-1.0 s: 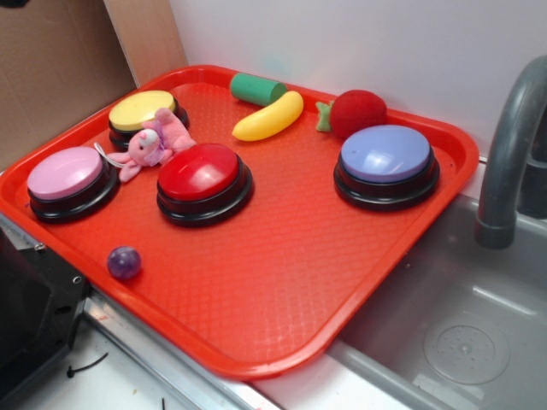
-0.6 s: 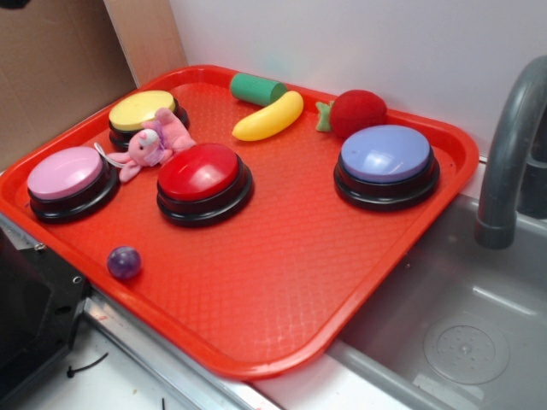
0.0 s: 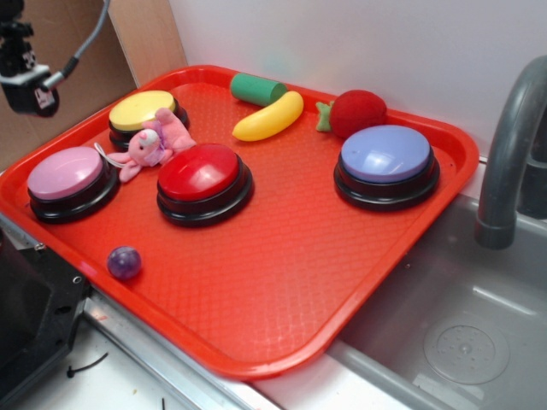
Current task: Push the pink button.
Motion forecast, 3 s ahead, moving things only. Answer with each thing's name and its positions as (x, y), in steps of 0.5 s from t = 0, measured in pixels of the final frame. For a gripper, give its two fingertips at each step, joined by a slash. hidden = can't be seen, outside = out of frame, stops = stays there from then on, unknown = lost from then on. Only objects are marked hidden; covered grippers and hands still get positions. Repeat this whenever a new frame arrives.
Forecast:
robot's right gripper: outside/(45, 110) (39, 141)/(76, 158) (53, 158)/(88, 178) (44, 103)/(80, 122) (39, 78)/(77, 100) (36, 67)/(74, 87) (36, 58)/(74, 77)

